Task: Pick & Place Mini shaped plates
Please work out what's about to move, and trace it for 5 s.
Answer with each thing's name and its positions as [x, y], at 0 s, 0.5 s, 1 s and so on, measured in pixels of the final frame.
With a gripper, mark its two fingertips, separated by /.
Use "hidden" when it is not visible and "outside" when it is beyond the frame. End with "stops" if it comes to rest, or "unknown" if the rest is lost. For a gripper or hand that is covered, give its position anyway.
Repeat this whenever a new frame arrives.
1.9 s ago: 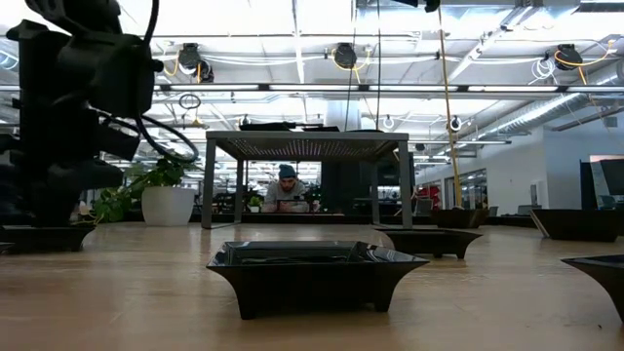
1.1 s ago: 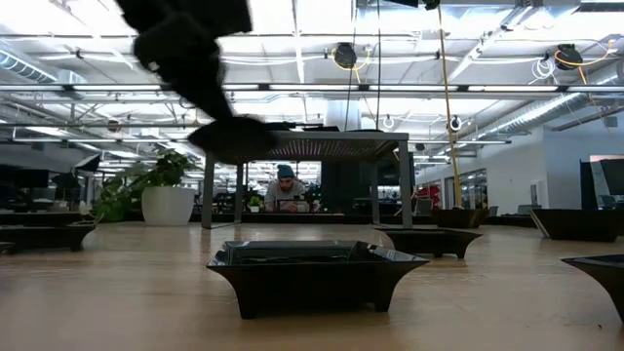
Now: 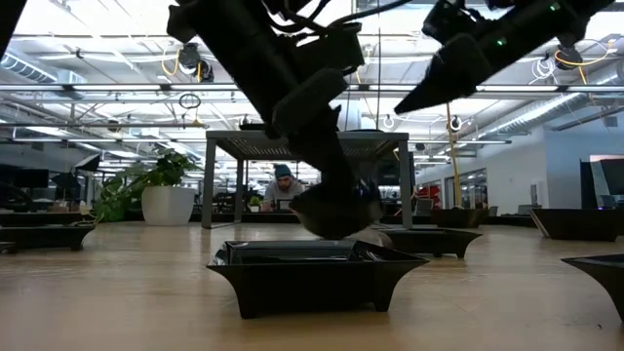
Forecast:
round black plate: [335, 211] [338, 227] [338, 227] [338, 227] [334, 228] [332, 228] [332, 228] [332, 228] [337, 229] [348, 198] [363, 146]
black footed square plate: [429, 243] [429, 243] [429, 243] [429, 243] [429, 243] [430, 243] [431, 243] [431, 243] [444, 244] [453, 245] [455, 245]
robot's left gripper: [352, 180]/[355, 180] [352, 145]/[362, 139] outside outside outside outside outside outside outside outside outside
robot's right gripper: [396, 120]/[396, 121] [418, 154]/[414, 154] [373, 172]/[374, 178] [365, 219]/[376, 236] [355, 232]/[361, 242] [351, 200]/[351, 200] [363, 198]/[368, 209] [355, 230]/[362, 244] [346, 250]/[348, 255] [333, 165]/[333, 165] [364, 97]/[364, 97]

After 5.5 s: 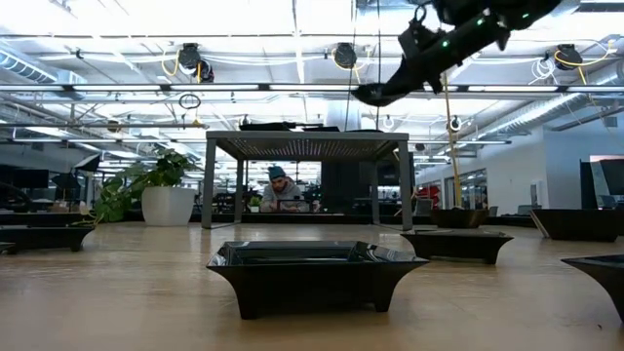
round black plate: [378, 95] [366, 113] [363, 119] [364, 125] [364, 132] stops
deep black angular dish: [578, 224] [578, 224] [578, 224] [578, 224] [578, 224] [578, 224] [578, 224] [578, 224] [561, 223] [525, 213] [414, 202]
robot's right gripper: [383, 96]/[383, 96] [366, 113]/[366, 113] [365, 121]/[365, 121] [362, 119]/[363, 121] [380, 115]/[385, 118] [454, 134]/[458, 136] [525, 158]/[527, 163] [564, 211]/[561, 215] [564, 244]/[560, 242] [523, 233]/[523, 233] [391, 188]/[391, 188]

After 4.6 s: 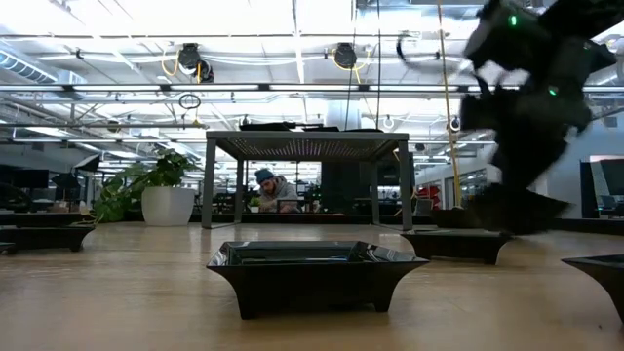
deep black angular dish: [517, 211] [388, 200] [350, 203] [312, 218] [304, 222] [304, 222] [304, 222] [303, 222] [299, 202] [314, 101] [301, 58]
robot's left gripper: outside outside outside outside [233, 63]/[234, 56] [289, 106]/[291, 100] [317, 164]/[316, 164] [295, 203]/[289, 208] [289, 222]/[285, 227] [320, 139]/[320, 139] [302, 55]/[302, 55]
robot's right gripper: [495, 219]/[495, 219] [373, 199]/[373, 199] [324, 219]/[323, 219] [321, 122]/[322, 134] [353, 27]/[355, 43] outside/[381, 6] [402, 23]/[400, 40] [405, 29]/[402, 45] [405, 30]/[402, 46] [402, 34]/[401, 48] [396, 38]/[399, 50]

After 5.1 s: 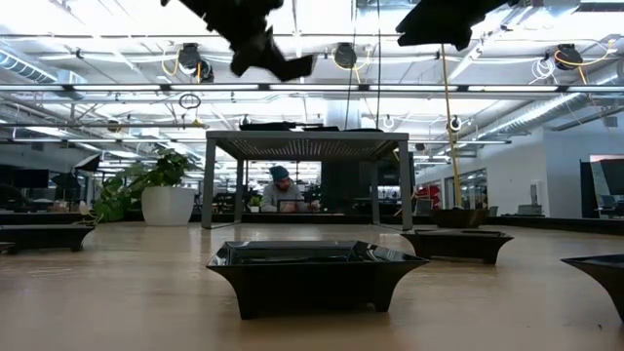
deep black angular dish: [290, 67] [275, 99] [272, 116] [269, 123] stops
robot's left gripper: [292, 71]/[292, 71] [270, 102]/[270, 102] [267, 117]/[267, 117] [266, 120]/[265, 121] [271, 91]/[271, 93] [236, 96]/[235, 86] [113, 142]/[102, 134] [69, 182]/[55, 179] [20, 226]/[3, 223] [54, 237]/[41, 233] [45, 246]/[43, 245]
robot's right gripper: [395, 40]/[398, 50] [391, 49]/[395, 55] [391, 58]/[395, 62] stops

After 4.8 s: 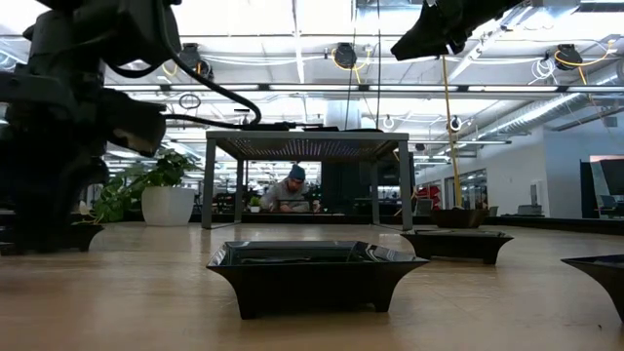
black footed square plate: [49, 238] [62, 233] [271, 104] [302, 79] [330, 69] [341, 82] [342, 90] [337, 101] [332, 102] [332, 107] [331, 112]
robot's left gripper: [39, 251]/[29, 248] [68, 230]/[67, 229] [257, 113]/[258, 112] [293, 68]/[293, 67] [324, 69]/[324, 69] [331, 92]/[331, 92] [330, 93]/[330, 92] [324, 101]/[325, 100] [319, 102]/[319, 102] [311, 109]/[312, 108] [317, 115]/[317, 115]
robot's right gripper: [392, 60]/[397, 65] [392, 60]/[397, 65] [391, 57]/[395, 59] [408, 20]/[412, 23] [415, 22]/[420, 24] [428, 11]/[432, 13] [451, 1]/[454, 4] [447, 4]/[450, 7] stops

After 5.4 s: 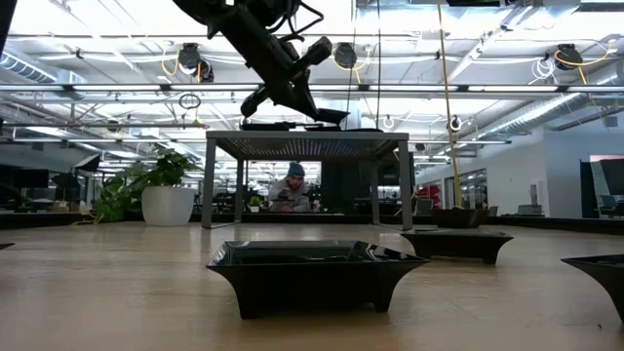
black footed square plate: [331, 116] [327, 123] [325, 128] stops
robot's left gripper: [318, 115]/[318, 115] [314, 118]/[314, 118] [312, 118]/[314, 117] [316, 92]/[328, 81] [270, 44]/[278, 19] [129, 44]/[143, 18] outside outside outside outside outside

